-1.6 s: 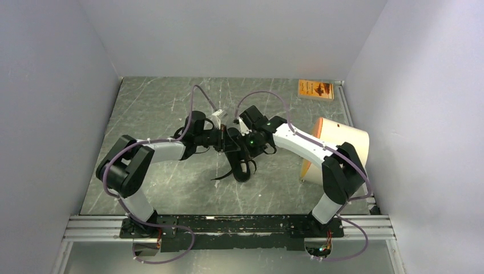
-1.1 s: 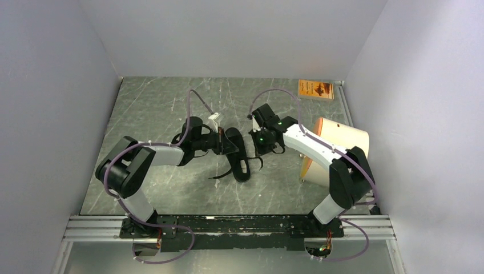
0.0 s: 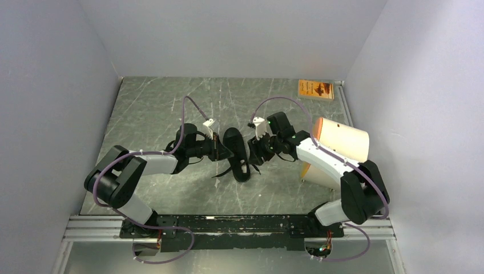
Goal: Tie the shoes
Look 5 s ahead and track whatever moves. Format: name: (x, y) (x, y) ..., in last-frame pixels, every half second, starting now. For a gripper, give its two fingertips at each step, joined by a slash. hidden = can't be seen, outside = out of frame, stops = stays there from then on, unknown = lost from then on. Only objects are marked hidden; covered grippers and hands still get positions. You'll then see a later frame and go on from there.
robot's left gripper: (234, 155)/(234, 155) (234, 156)/(234, 156) (234, 157)/(234, 157) (234, 156)/(234, 156) (233, 157)/(233, 157) (229, 162)/(230, 163) (224, 145)/(233, 150) (236, 149)/(240, 152) (237, 155)/(239, 156) stops
robot's right gripper: (249, 162)/(255, 156) (240, 168)/(242, 158) (237, 167)/(238, 159) (239, 163)/(239, 162) (246, 154)/(246, 154) (243, 159)/(243, 159) stops

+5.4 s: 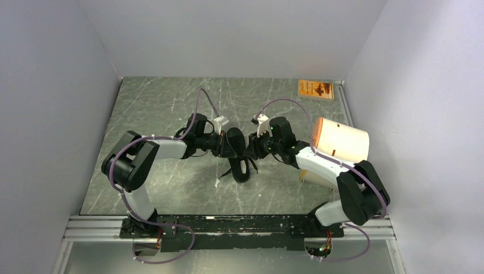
robot's right gripper: (244, 153)/(248, 150) (240, 154)/(243, 151) (241, 152)/(241, 152) (241, 153)/(241, 153) (238, 153)/(238, 153) (235, 154)/(236, 153) (243, 145)/(248, 142) (244, 153)/(246, 152) (242, 155)/(244, 154) stops

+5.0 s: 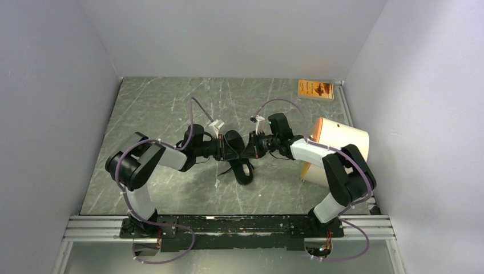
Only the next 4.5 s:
robot's left gripper: (240, 157)/(241, 157) (225, 151)/(233, 154) (235, 151)/(237, 152) (229, 161)/(229, 161) (226, 168)/(226, 168) (223, 175)/(223, 175) (223, 176)/(223, 176) (222, 176)/(222, 176) (199, 161)/(215, 160) (154, 95)/(177, 96)
robot's right gripper: (241, 155)/(241, 155) (242, 155)/(242, 155) (243, 156)/(243, 156) (245, 153)/(245, 153) (246, 149)/(246, 149) (252, 151)/(252, 151) (254, 150)/(254, 150) (254, 151)/(254, 151) (248, 140)/(266, 134) (274, 104)/(298, 101)

